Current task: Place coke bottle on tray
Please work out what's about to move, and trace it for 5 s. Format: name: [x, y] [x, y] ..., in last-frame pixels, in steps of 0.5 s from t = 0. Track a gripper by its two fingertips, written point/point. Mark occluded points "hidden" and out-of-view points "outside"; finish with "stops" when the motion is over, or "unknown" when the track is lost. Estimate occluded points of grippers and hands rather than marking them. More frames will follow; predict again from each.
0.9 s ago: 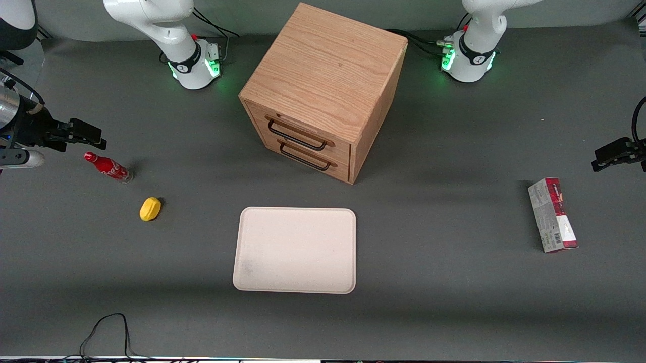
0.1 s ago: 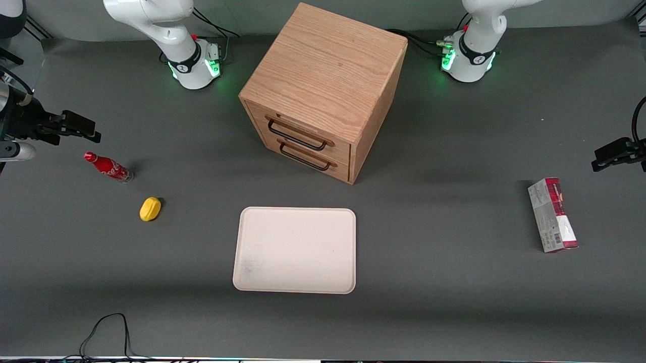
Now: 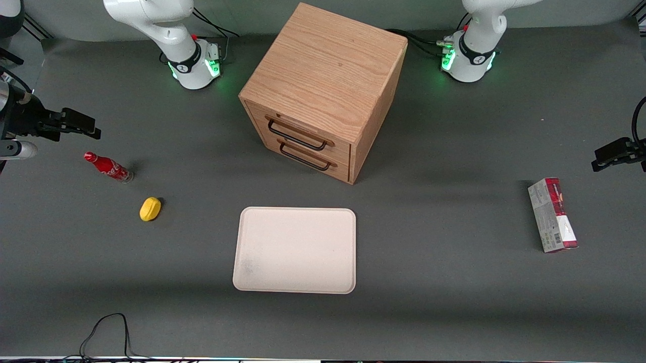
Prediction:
red coke bottle: [109, 167] [109, 167] [109, 167] [109, 167] [109, 167] [109, 167] [109, 167] [109, 167] [110, 169] [74, 160] [34, 149]
gripper: [62, 138]/[99, 136] outside/[36, 119] outside/[17, 107] [39, 139]/[70, 136] [69, 155]/[98, 153] [72, 155]/[98, 153] [79, 157]/[105, 155] [88, 158]/[101, 157] [91, 158]/[100, 157] [54, 148]/[65, 146] outside/[10, 129]

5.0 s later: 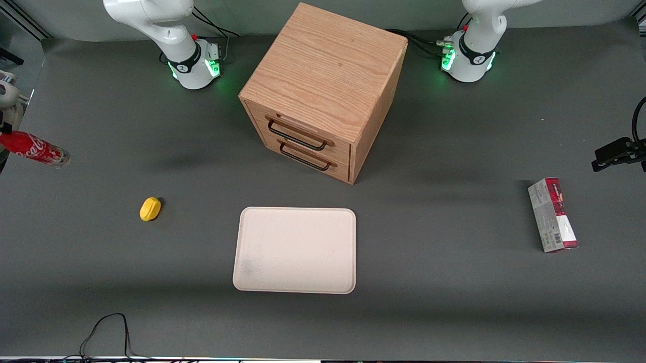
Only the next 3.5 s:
red coke bottle: [32, 148] [115, 191] [204, 238] [223, 252] [241, 265] stops
gripper: outside/[11, 131] [87, 180]/[99, 180] [186, 227]/[197, 230] [220, 251]/[230, 254] [229, 255]/[239, 258] [224, 255]/[242, 261] [189, 239]/[220, 247] [89, 173]/[125, 173]

